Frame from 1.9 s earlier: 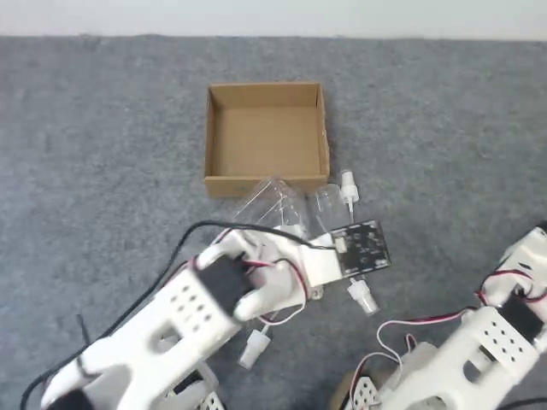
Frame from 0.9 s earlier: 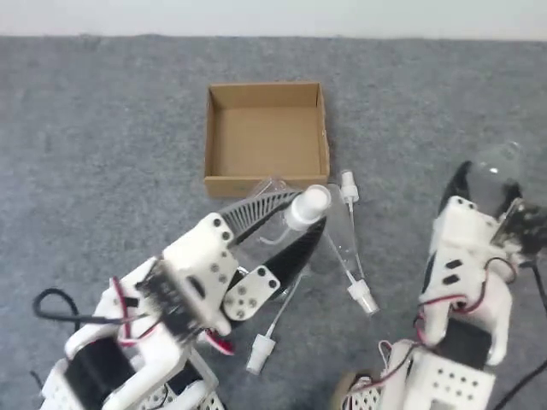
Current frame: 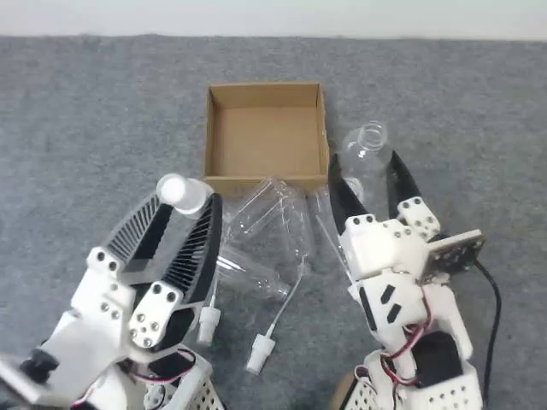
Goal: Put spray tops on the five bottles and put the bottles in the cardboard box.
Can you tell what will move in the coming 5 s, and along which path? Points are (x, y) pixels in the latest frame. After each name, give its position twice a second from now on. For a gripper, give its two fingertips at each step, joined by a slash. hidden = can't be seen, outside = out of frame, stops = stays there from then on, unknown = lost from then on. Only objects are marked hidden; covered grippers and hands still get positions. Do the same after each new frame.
white spray top with tube: (188, 196) (175, 196) (153, 189) (150, 182) (181, 178) (203, 184) (223, 194) (237, 207) (241, 213) (241, 214) (249, 220)
clear plastic bottle: (366, 166) (320, 193) (287, 216) (271, 229) stops
left gripper: (171, 188)/(217, 194) (154, 189)/(205, 193) (130, 184)/(179, 182) (130, 178)/(173, 173) (163, 173)/(202, 169) (185, 175)/(225, 176) (205, 179)/(246, 186) (210, 180)/(258, 195) (175, 175)/(215, 183) (163, 171)/(191, 170) (193, 176)/(216, 177)
right gripper: (335, 154)/(393, 150) (290, 184)/(338, 166) (255, 211)/(293, 182) (235, 228)/(268, 192) (234, 228)/(267, 193) (234, 229)/(267, 194) (235, 231)/(267, 194) (235, 231)/(268, 195) (235, 232)/(268, 196) stops

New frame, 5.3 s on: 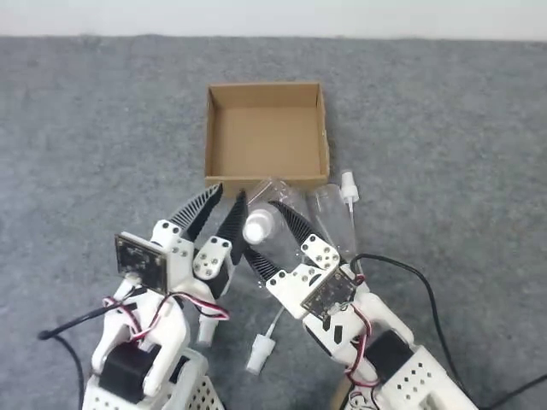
white spray top with tube: (262, 227) (268, 236) (263, 238) (263, 240) (262, 243) (284, 219) (245, 160) (236, 127) (226, 94) (218, 68) (219, 68)
clear plastic bottle: (275, 234) (277, 235) (271, 239) (271, 241) (271, 247) (286, 215) (257, 169) (248, 143) (239, 117) (231, 97) (231, 97)
left gripper: (221, 184)/(244, 190) (231, 186)/(254, 193) (167, 173)/(192, 173) (140, 187)/(158, 186) (133, 204)/(139, 203) stops
right gripper: (237, 235)/(268, 202) (238, 236)/(268, 202) (238, 237)/(265, 208) (240, 240)/(266, 210) (244, 248)/(269, 216) (252, 210)/(286, 178) (220, 163)/(256, 129) (214, 135)/(250, 109) (208, 107)/(244, 88) (204, 85)/(239, 73) (205, 88)/(239, 76)

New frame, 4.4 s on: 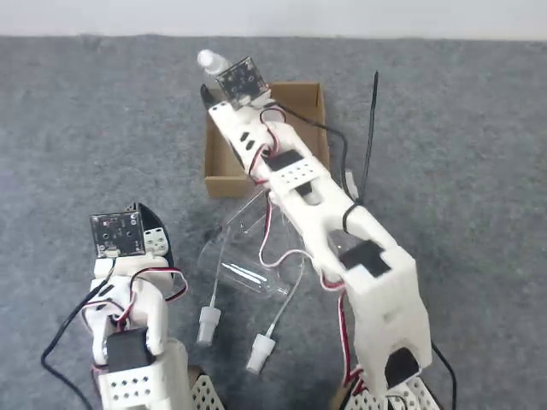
right gripper: (203, 85)/(238, 72) (205, 88)/(239, 76) (206, 91)/(240, 80) (209, 90)/(244, 82) (217, 98)/(250, 86) (219, 99)/(253, 87) (225, 107)/(259, 94) (236, 120)/(271, 106) (248, 134)/(283, 120) (270, 154)/(304, 140) (300, 179)/(334, 167)

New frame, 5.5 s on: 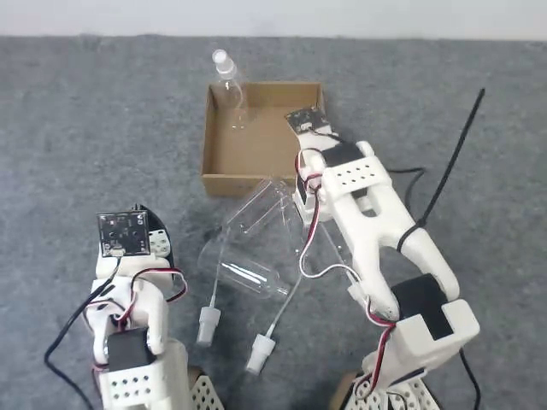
clear plastic bottle: (335, 225) (328, 223) (329, 205) (351, 192) (383, 197) (398, 213) (404, 230) (409, 246) (415, 264) (415, 275) (415, 275)
white spray top with tube: (353, 280) (350, 280) (342, 291) (343, 295) (344, 291) stops
right gripper: (302, 204)/(337, 192) (305, 214)/(339, 202) (309, 195)/(347, 189) (341, 173)/(374, 186) (383, 173)/(405, 207) (401, 190)/(418, 230) (408, 208)/(423, 245) (416, 225)/(427, 261) (424, 221)/(437, 256) (414, 223)/(446, 247) (404, 229)/(445, 245)

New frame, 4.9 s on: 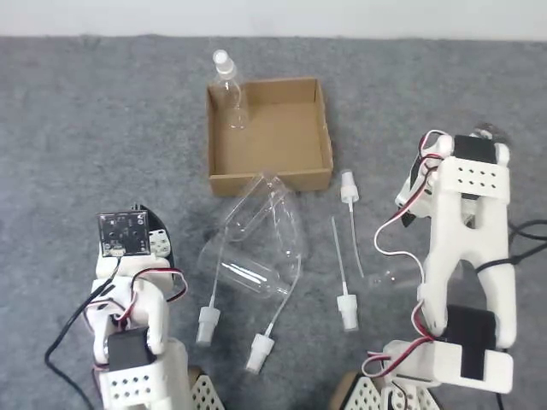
right gripper: (405, 226)/(445, 244) (399, 238)/(442, 250) (393, 248)/(439, 255) (388, 252)/(434, 258) (383, 250)/(422, 243) (390, 265)/(415, 243) (396, 280)/(408, 243) (401, 294)/(399, 241) (400, 294)/(400, 248) (396, 287)/(413, 256) (387, 282)/(415, 255)

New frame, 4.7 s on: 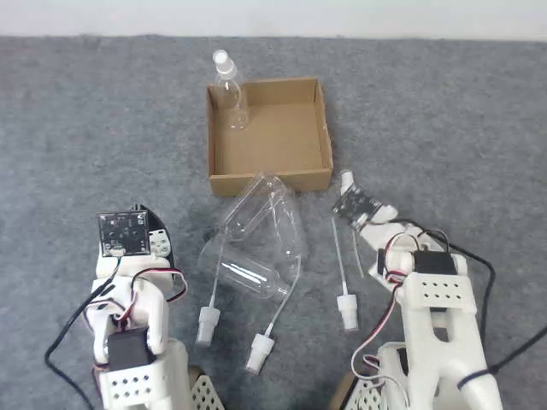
clear plastic bottle: hidden hidden hidden hidden hidden (398, 259) (392, 251) (365, 237) (372, 217) (417, 207) (450, 207)
right gripper: (391, 284)/(419, 257) (384, 281)/(412, 254) (377, 279)/(406, 250) (377, 278)/(405, 248) (379, 277)/(406, 246) (381, 276)/(407, 245) (373, 267)/(401, 237) (335, 255)/(375, 222) (337, 215)/(389, 202) (392, 190)/(442, 197) (430, 183)/(476, 202)

